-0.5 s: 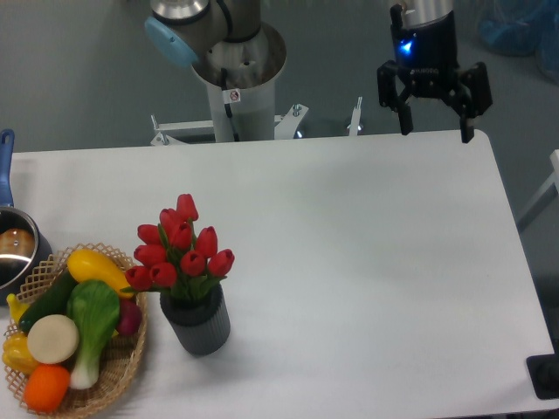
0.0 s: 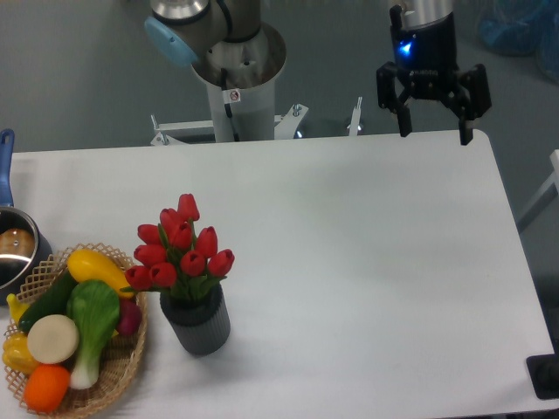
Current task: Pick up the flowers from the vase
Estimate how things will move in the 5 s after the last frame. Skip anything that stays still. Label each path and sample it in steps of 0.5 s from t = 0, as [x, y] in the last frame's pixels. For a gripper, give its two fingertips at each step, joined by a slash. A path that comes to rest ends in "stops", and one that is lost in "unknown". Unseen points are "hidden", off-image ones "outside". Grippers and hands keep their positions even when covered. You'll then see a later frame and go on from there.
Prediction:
gripper: [463, 141]/[408, 134] [434, 164]/[379, 155] [390, 190]/[332, 176] [362, 208]/[308, 189] [321, 257]/[277, 228] [270, 268]/[235, 232] [251, 280]/[218, 241] [226, 286]/[197, 245] [219, 294]/[192, 252] [215, 297]/[188, 254] [204, 296]/[178, 253]

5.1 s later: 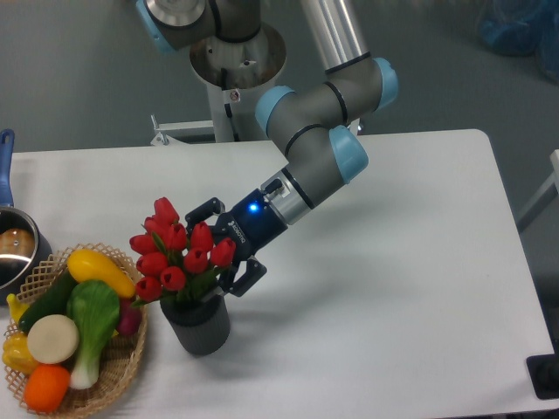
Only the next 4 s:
red tulip bouquet: [182, 261] [180, 262] [179, 262] [177, 260] [176, 246] [174, 228] [174, 208] [212, 186] [252, 175]
gripper: [203, 296]/[177, 253] [191, 293]/[171, 257] [188, 288]/[178, 270] [190, 285]/[180, 267] [192, 273]/[180, 255] [179, 252]/[165, 233] [186, 240]/[169, 220] [201, 218]/[181, 198] [310, 201]/[284, 185]

